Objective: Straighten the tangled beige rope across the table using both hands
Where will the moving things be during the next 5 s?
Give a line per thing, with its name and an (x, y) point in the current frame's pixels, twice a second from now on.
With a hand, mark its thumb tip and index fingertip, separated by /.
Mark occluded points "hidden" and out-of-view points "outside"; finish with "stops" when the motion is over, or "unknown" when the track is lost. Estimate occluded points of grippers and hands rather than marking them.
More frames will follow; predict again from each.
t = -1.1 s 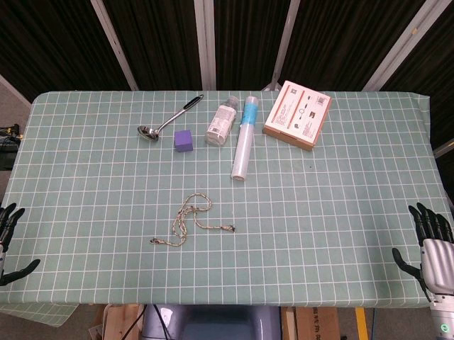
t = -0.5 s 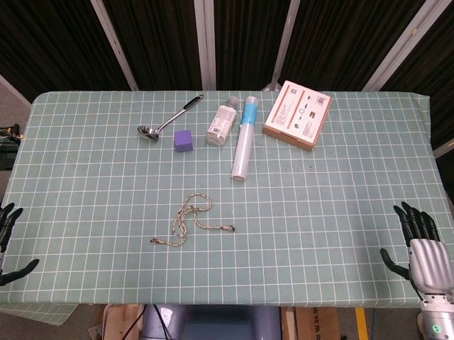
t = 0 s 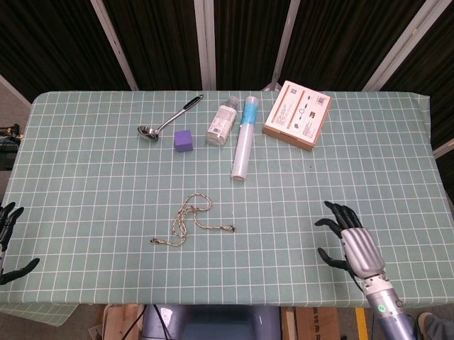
beige braided rope: (189, 220) (189, 220) (189, 220) (189, 220) (189, 220) (189, 220) (191, 220) (195, 220) (199, 220) stops
left robot hand: (39, 259)/(23, 208) (39, 259)/(23, 207) (39, 257)/(24, 205) (41, 256)/(26, 205) (43, 256)/(28, 205) (43, 256)/(28, 205) (44, 256)/(30, 205) (57, 255)/(48, 208) (99, 247)/(102, 221) (141, 240)/(144, 228) (159, 242)/(162, 235)
right robot hand: (319, 249)/(315, 224) (267, 242)/(265, 226) (239, 243)/(237, 229) (233, 236)/(231, 222) (229, 234)/(228, 225) (226, 233)/(226, 225) (230, 232)/(231, 228) (240, 229)/(242, 225) (252, 227)/(254, 224) (257, 226)/(259, 222) (259, 224)/(261, 221)

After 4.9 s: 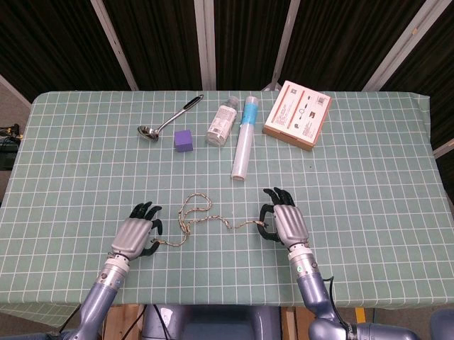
beige braided rope: (202, 220) (204, 220) (204, 220) (205, 217) (208, 215) (205, 219) (207, 218) (211, 221) (216, 222) (221, 226) (219, 229)
left robot hand: (157, 242)/(160, 234) (167, 245)/(167, 240) (167, 243)/(167, 240) (154, 235)/(155, 231) (122, 218)/(123, 214) (94, 214)/(94, 211) (78, 218)/(78, 214) (73, 222)/(73, 218) (79, 225)/(79, 221) (91, 226)/(91, 222) (94, 230)/(94, 222)
right robot hand: (259, 225)/(261, 221) (260, 224)/(262, 220) (262, 223)/(265, 219) (273, 219)/(276, 216) (303, 215)/(306, 211) (328, 216)/(331, 213) (346, 217)/(349, 213) (357, 218)/(360, 215) (359, 222)/(363, 218) (360, 223)/(364, 220) (365, 226)/(367, 216)

